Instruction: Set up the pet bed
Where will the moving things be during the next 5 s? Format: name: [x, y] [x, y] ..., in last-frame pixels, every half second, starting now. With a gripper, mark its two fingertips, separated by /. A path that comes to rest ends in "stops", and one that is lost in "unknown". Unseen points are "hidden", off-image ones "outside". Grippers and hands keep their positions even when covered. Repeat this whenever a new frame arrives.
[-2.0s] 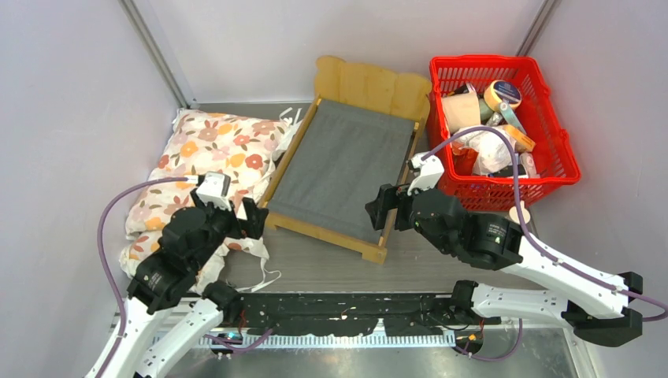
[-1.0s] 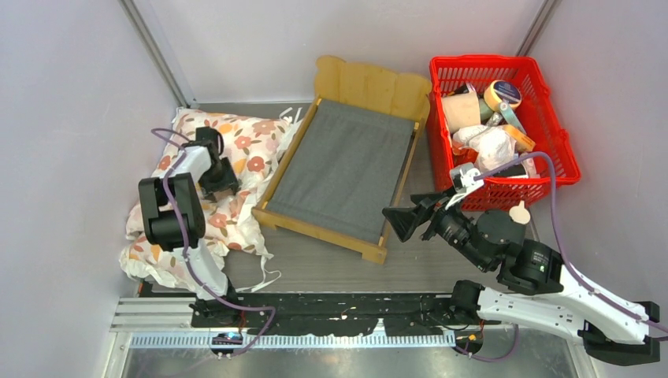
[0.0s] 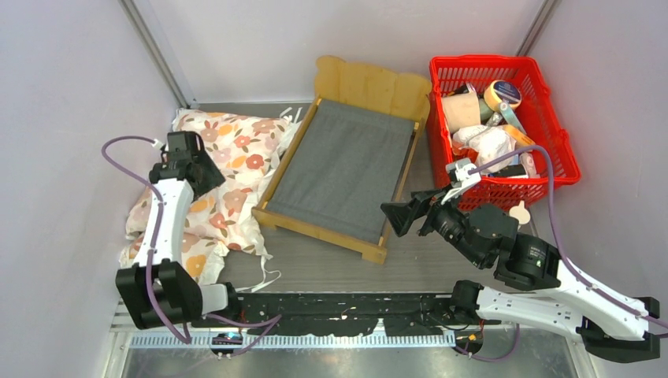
large floral cushion with ties: [212, 180] [214, 178] [214, 171] [232, 165] [283, 195] [286, 207] [288, 208] [293, 203] [324, 178] [333, 175] [340, 171]
robot's left gripper: [198, 197]/[218, 184] [226, 225]/[234, 218] [209, 170]/[209, 170] [230, 118]/[230, 118] [324, 183]/[324, 183] [319, 230]/[319, 230] [320, 232]/[320, 232] [306, 224]/[306, 224] [326, 207]/[327, 207] [346, 200]/[346, 201] [351, 191]/[370, 204]
robot's right gripper: [381, 204]/[409, 193] [386, 204]/[415, 193] [391, 199]/[421, 190] [397, 194]/[430, 186] [383, 203]/[414, 194] [344, 170]/[374, 166] [297, 166]/[322, 161] [321, 142]/[322, 142] [374, 127]/[374, 127] [371, 111]/[371, 111] [378, 116]/[399, 113]

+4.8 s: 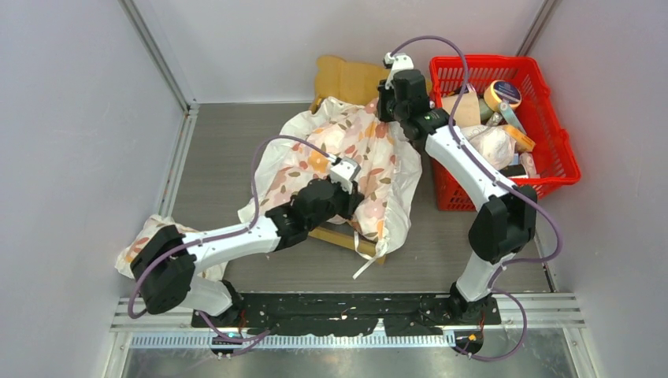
large floral cushion with ties: [339, 170] [342, 171] [342, 171] [337, 172] [337, 174] [336, 166] [336, 159] stops
robot's left gripper: [361, 194]/[365, 196] [315, 179]/[341, 192] [276, 205]/[305, 212] [284, 144]/[311, 148] [321, 143]/[321, 143] [318, 96]/[319, 96] [294, 115]/[318, 121] [311, 196]/[332, 209] [323, 216]/[348, 224] [342, 214]/[342, 214] [349, 196]/[349, 196]
robot's right gripper: [380, 106]/[383, 106] [386, 131]/[409, 127] [380, 207]/[405, 204] [377, 155]/[409, 156] [382, 148]/[413, 149] [379, 135]/[409, 134] [370, 195]/[391, 190] [377, 225]/[393, 220] [385, 222]/[403, 217] [388, 227]/[406, 222] [371, 235]/[380, 231]

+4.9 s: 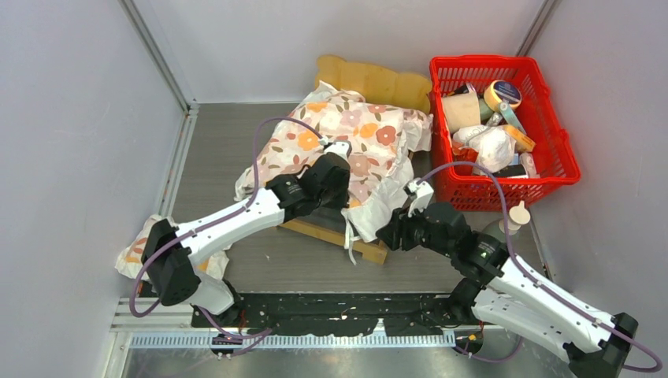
large floral cushion with ties: [336, 157] [336, 154] [337, 151] [338, 149] [338, 149] [344, 148] [347, 149] [345, 153] stops
robot's left gripper: [348, 198]/[348, 198] [355, 183]/[355, 183] [358, 178]/[358, 178] [359, 177]/[359, 177] [360, 178]/[360, 178] [365, 178]/[365, 178] [380, 178]/[380, 178] [375, 190]/[375, 190] [376, 180]/[376, 180] [372, 191]/[373, 191] [373, 191]/[374, 192]
robot's right gripper: [377, 233]/[388, 229] [363, 235]/[371, 231] [356, 224]/[363, 221] [347, 222]/[358, 218] [354, 217]/[354, 216] [383, 212]/[384, 212] [406, 196]/[407, 196] [407, 203]/[407, 203] [412, 186]/[412, 186] [412, 164]/[414, 164] [418, 147]/[432, 143]

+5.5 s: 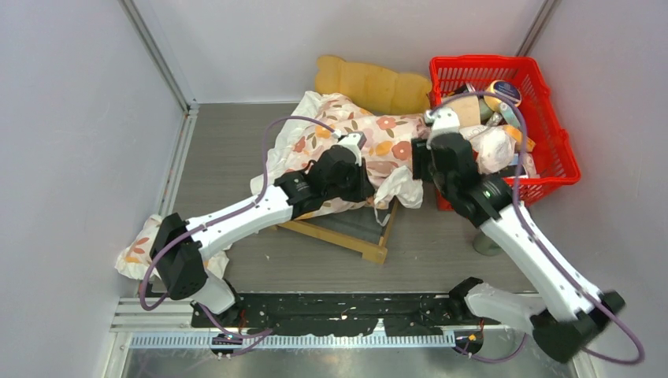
robot's right gripper: [417, 160]/[438, 156] [391, 220]/[403, 213] [377, 215]/[392, 208] [385, 206]/[386, 206] [380, 212]/[380, 212] [388, 219]/[388, 219] [395, 212]/[395, 212] [383, 216]/[384, 216] [379, 222]/[380, 223] [388, 224]/[389, 224] [395, 216]/[395, 216]

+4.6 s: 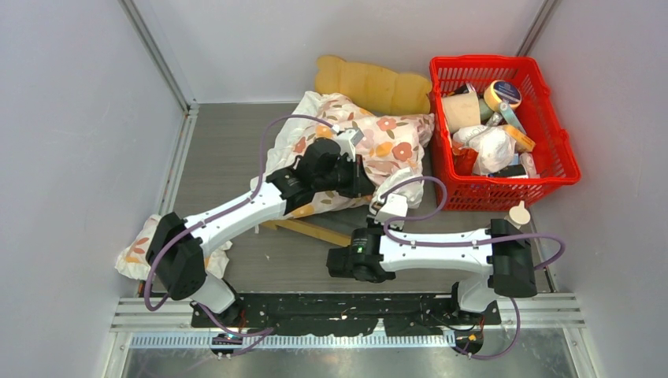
robot's right gripper: [388, 223]/[389, 223] [393, 215]/[393, 215] [383, 222]/[383, 222] [400, 225]/[400, 225] [387, 213]/[387, 213] [397, 213]/[397, 213] [394, 201]/[395, 201] [387, 213]/[387, 213] [382, 212]/[382, 212] [406, 215]/[406, 215] [393, 216]/[393, 216]

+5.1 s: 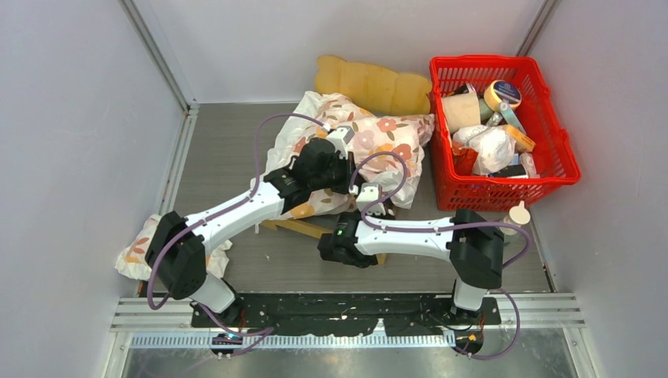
robot's left gripper: [364, 182]/[364, 182] [365, 182]/[365, 182] [364, 182]/[365, 182] [363, 180]/[364, 180] [359, 177]/[360, 177] [354, 174]/[354, 174] stops
robot's right gripper: [395, 216]/[395, 216] [388, 212]/[388, 212] [386, 216]/[388, 215] [379, 212]/[394, 208] [371, 217]/[387, 207] [373, 204]/[373, 204] [368, 196]/[368, 196] [375, 202]/[375, 202] [371, 209]/[371, 209] [374, 220]/[375, 220] [366, 213]/[366, 213]

